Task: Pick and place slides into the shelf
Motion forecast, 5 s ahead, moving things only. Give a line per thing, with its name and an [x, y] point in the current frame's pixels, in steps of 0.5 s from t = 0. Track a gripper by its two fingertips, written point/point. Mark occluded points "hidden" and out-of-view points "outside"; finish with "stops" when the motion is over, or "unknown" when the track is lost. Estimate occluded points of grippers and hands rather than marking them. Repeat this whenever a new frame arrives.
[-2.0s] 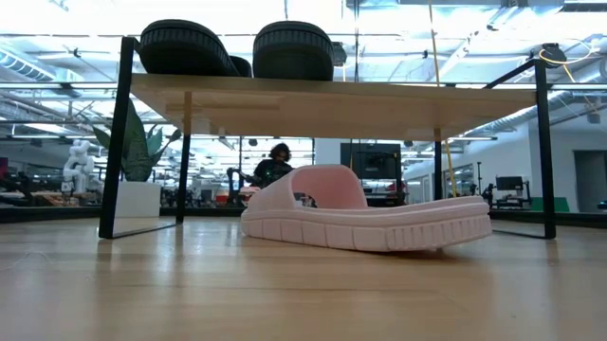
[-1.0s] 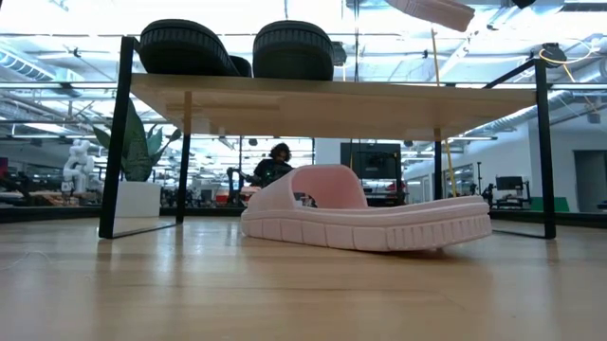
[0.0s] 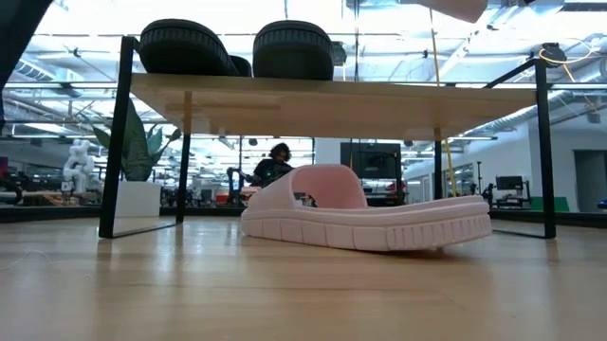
pink slide sandal: [450, 2] [451, 2] [449, 2] [446, 3] [440, 2] [425, 6] [412, 17] [424, 30] [436, 43] [446, 53] [452, 58]

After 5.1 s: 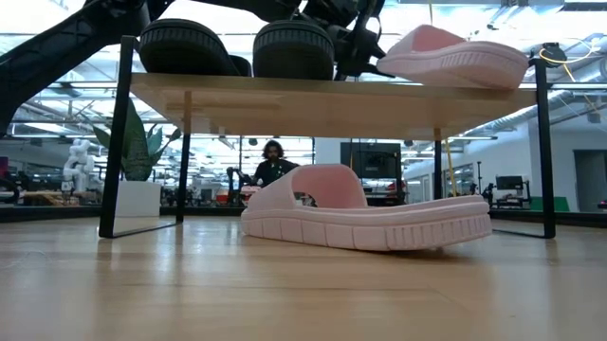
pink slide sandal: [453, 59] [467, 56] [480, 54] [481, 55] [481, 57] [480, 60] [481, 59] [482, 57] [482, 57] [483, 56] [486, 54]
wooden shelf with black frame: [327, 121] [333, 119] [339, 117] stops
left gripper: [395, 60]/[395, 77] [400, 70]/[399, 86] [406, 81]/[403, 95] [408, 82]/[404, 96] [410, 83]/[406, 98] [411, 83]/[404, 100] [410, 81]/[398, 105] [406, 80]/[389, 108] [399, 81]/[381, 110] [398, 81]/[380, 110] [406, 77]/[387, 108]

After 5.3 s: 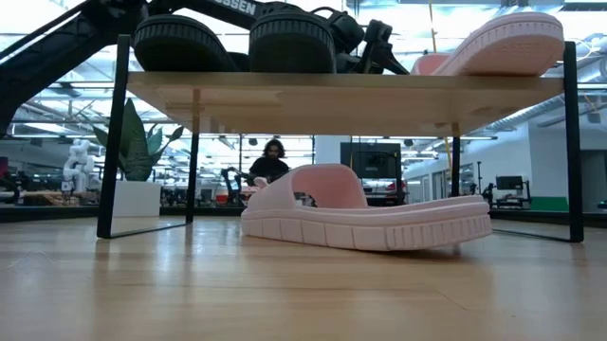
left gripper: [412, 75]/[391, 106] [399, 35]/[385, 73] outside outside outside outside outside outside outside outside outside
right gripper: outside outside outside outside outside outside outside [400, 137]/[580, 49] [410, 130]/[601, 52] [433, 142]/[602, 94] [527, 88]/[604, 61]

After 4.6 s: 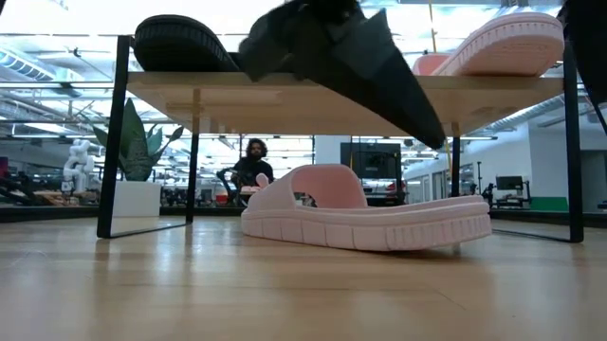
right gripper: [438, 146]/[600, 104] [549, 74]/[604, 50] outside [590, 36]/[605, 24] outside outside outside outside outside outside outside

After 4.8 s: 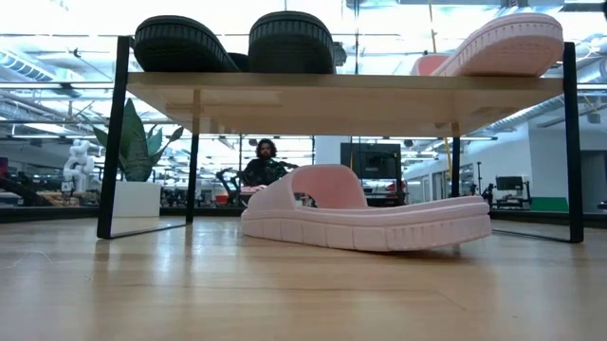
right gripper: outside outside [552, 104]/[561, 114] [587, 102]/[596, 112] [550, 160]/[550, 177] [537, 182]/[536, 209] [537, 161]/[542, 196] [496, 121]/[504, 162] [490, 119]/[497, 152] [469, 129]/[475, 154] [461, 136]/[467, 162]

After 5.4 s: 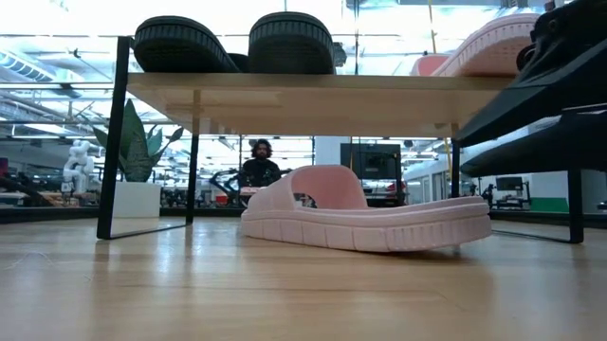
pink slide sandal: [362, 213] [362, 213] [362, 213] [362, 213] [362, 213] [362, 213] [361, 213] [358, 213] [325, 214] [332, 216] [366, 220]
right gripper: [454, 141]/[461, 169] [461, 111]/[492, 186] [543, 113]/[603, 204] [490, 154]/[548, 233] [451, 170]/[499, 236] [439, 181]/[485, 240] [436, 195]/[478, 244] [440, 199]/[472, 241] [451, 209]/[471, 234] [498, 215]/[522, 238] [556, 224]/[590, 254]

